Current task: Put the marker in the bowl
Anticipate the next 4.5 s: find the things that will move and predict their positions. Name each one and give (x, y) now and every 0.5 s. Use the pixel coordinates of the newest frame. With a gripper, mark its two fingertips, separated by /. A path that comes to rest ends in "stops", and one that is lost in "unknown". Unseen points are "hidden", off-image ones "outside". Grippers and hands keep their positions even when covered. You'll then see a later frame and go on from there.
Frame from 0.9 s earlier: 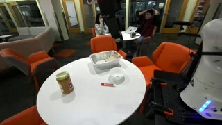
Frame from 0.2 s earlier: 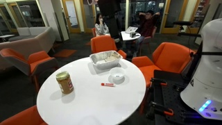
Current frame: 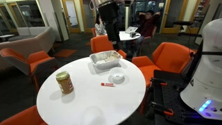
red and white marker: (108, 85) (108, 85) (108, 85) (108, 85) (108, 85) (108, 83) (108, 74) (111, 74) (114, 74) (116, 74)
gripper: (118, 43)/(116, 49) (110, 55)/(107, 61) (108, 67)/(107, 74) (106, 74)/(105, 81) (106, 80)/(105, 85) (104, 84)/(103, 86) (102, 75)/(102, 76) (108, 66)/(108, 67) (110, 68)/(110, 69) (114, 66)/(113, 70)

